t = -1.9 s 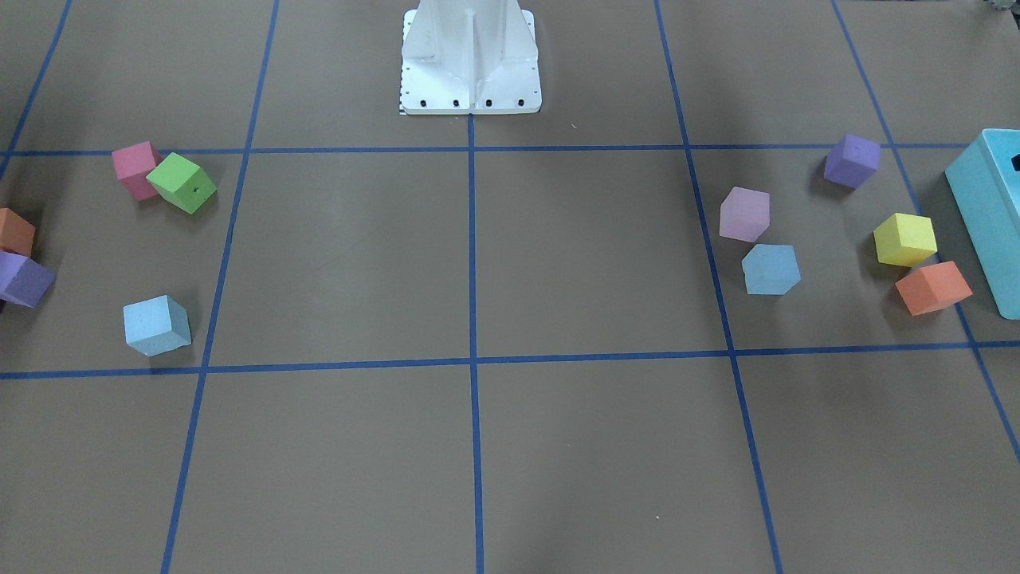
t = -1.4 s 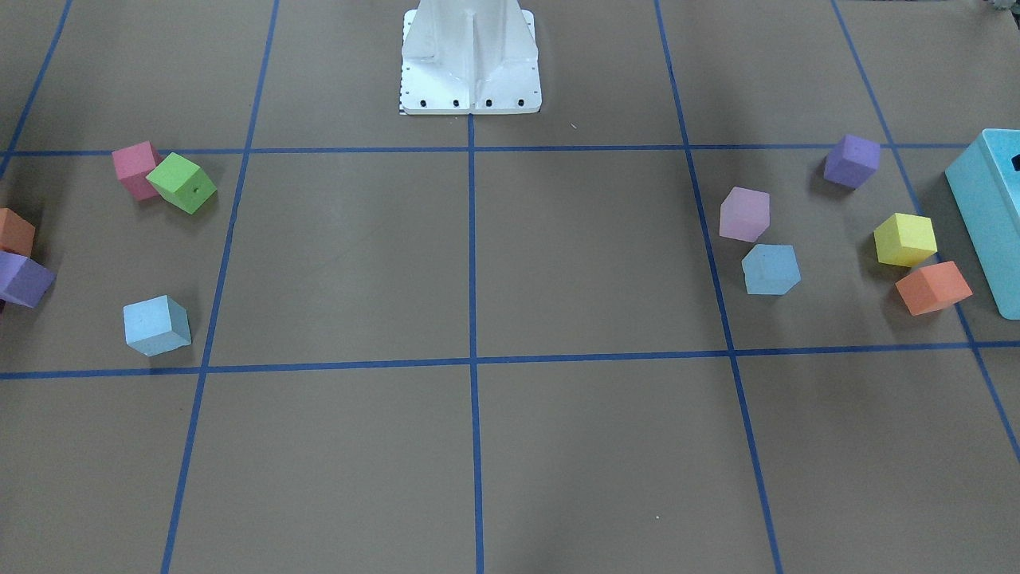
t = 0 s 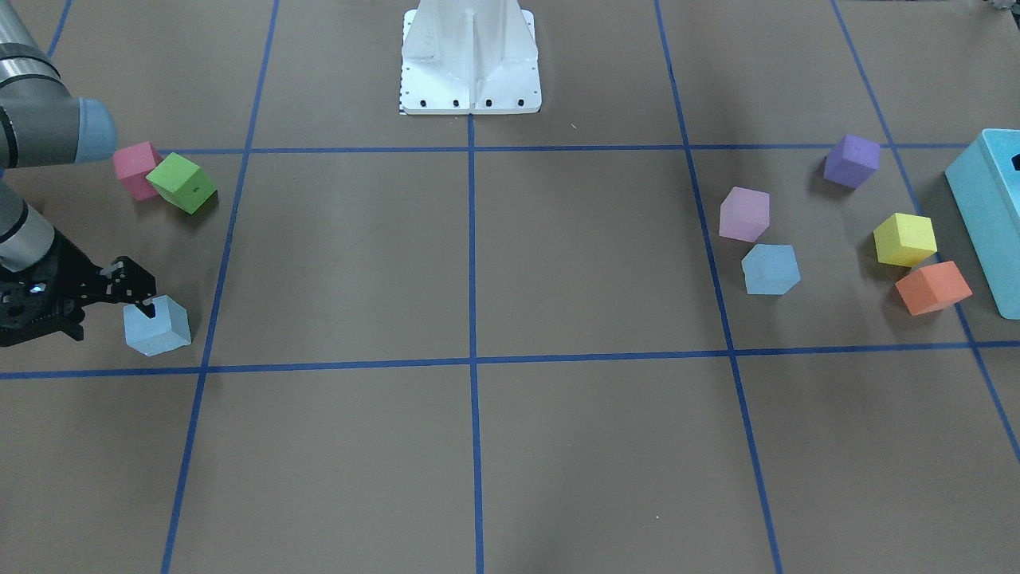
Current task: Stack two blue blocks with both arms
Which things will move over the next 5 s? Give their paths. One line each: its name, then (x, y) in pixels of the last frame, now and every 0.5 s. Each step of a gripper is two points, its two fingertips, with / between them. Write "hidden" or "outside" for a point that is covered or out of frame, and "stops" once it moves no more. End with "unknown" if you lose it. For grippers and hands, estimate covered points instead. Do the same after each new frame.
light blue block: (156, 325) (156, 325) (156, 325) (183, 330) (230, 337) (303, 317) (389, 283) (474, 250) stops
robot's left gripper: outside/(1016, 165) outside/(1016, 165) outside/(1015, 165) outside/(1016, 167) outside/(1016, 168) outside/(1016, 168) outside/(1016, 168) outside/(1016, 168) outside/(1016, 168) outside/(1018, 168) outside
robot's right gripper: (151, 315)/(84, 336) (171, 314)/(107, 335) (182, 319)/(121, 339) (183, 323)/(139, 338) (253, 336)/(214, 346) (411, 308)/(374, 309) (481, 265)/(445, 263) (497, 252)/(461, 251) (506, 249)/(453, 249) (481, 280)/(418, 283) (292, 365)/(211, 375)

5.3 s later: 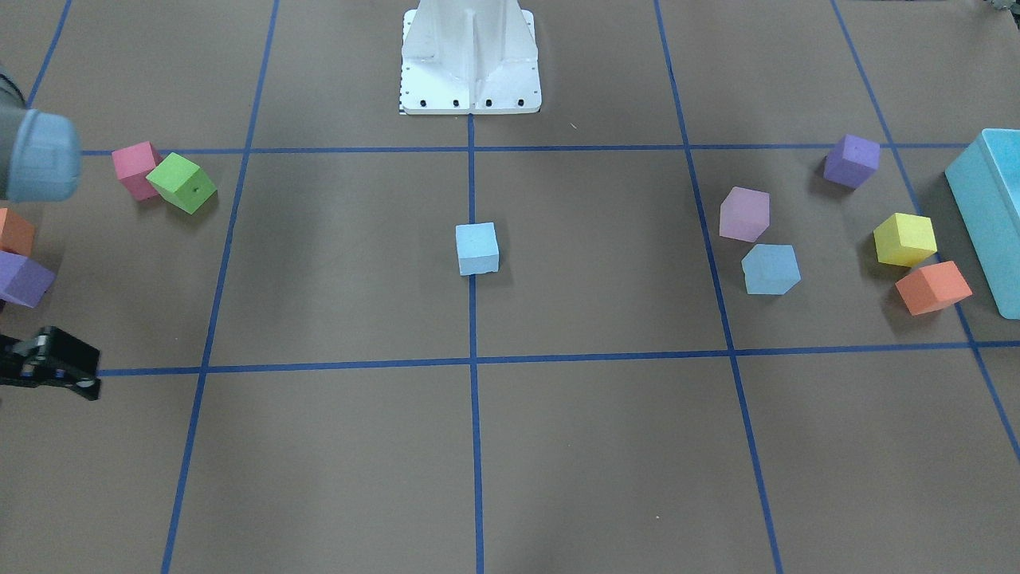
light blue block: (771, 269) (771, 269) (771, 269) (771, 269) (771, 269) (771, 269) (771, 269) (752, 265) (672, 247) (592, 230) (522, 224)
robot's left gripper: outside outside (1011, 269)/(938, 249) (898, 268)/(836, 263) (816, 258)/(760, 257) (800, 262)/(747, 260) (795, 265)/(743, 263) (783, 272)/(741, 269) (757, 258)/(726, 256) (630, 232)/(596, 235) (521, 218)/(487, 224)
robot's right gripper: (116, 393)/(24, 410) outside outside outside outside outside outside outside outside outside outside

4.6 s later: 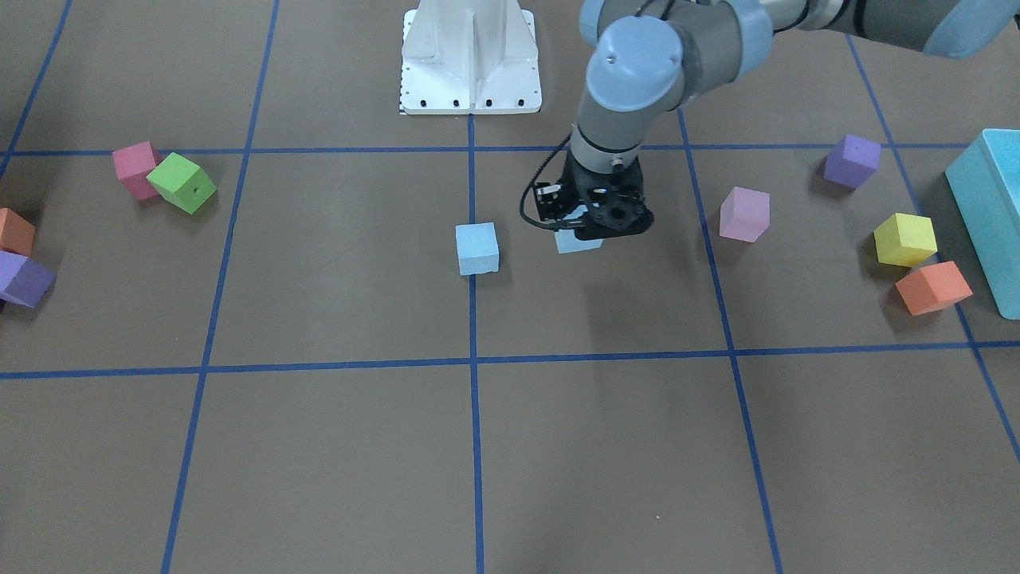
light blue block: (577, 226) (510, 224) (482, 220) (476, 215) (476, 219) (478, 225) (480, 231) (478, 227) stops
robot's left gripper: (600, 226)/(565, 230) (512, 219)/(478, 225) (493, 223)/(460, 228) (492, 223)/(458, 226) (488, 219)/(454, 221) (489, 223)/(456, 225) (499, 234)/(466, 235) (495, 231)/(462, 231) (494, 227)/(461, 227) (500, 224)/(451, 224) (506, 187)/(444, 185)

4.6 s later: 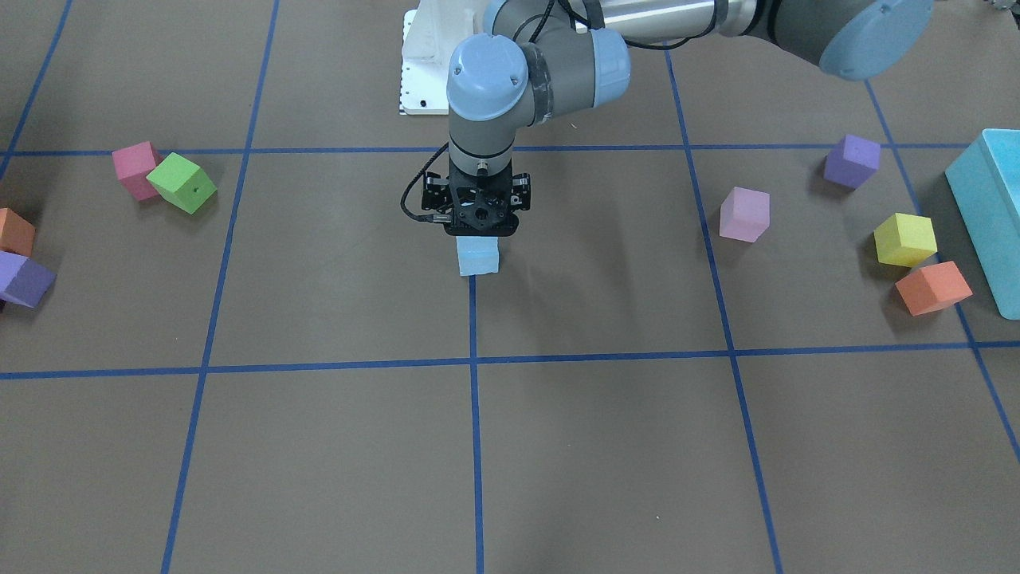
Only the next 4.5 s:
robot's left gripper: (503, 221)/(446, 220) (513, 177)/(450, 175) (650, 202)/(581, 196) (901, 240)/(828, 225) outside/(1009, 189) outside outside stops

